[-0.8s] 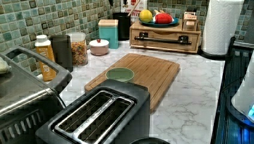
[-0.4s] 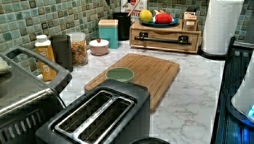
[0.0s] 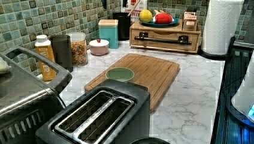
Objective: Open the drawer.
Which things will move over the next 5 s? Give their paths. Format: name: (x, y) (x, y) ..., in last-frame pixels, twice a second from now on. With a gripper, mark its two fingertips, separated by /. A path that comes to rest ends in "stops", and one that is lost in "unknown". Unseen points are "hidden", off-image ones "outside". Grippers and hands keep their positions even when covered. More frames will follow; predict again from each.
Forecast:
black robot gripper: (105, 10)/(124, 7) (118, 22)/(129, 18) (133, 29)/(139, 24) (140, 30)/(145, 24) (146, 34)/(150, 27) (146, 38)/(150, 31) (149, 42)/(152, 35) (153, 46)/(156, 38) (155, 52)/(157, 43) (155, 56)/(157, 47) (152, 58)/(155, 49)

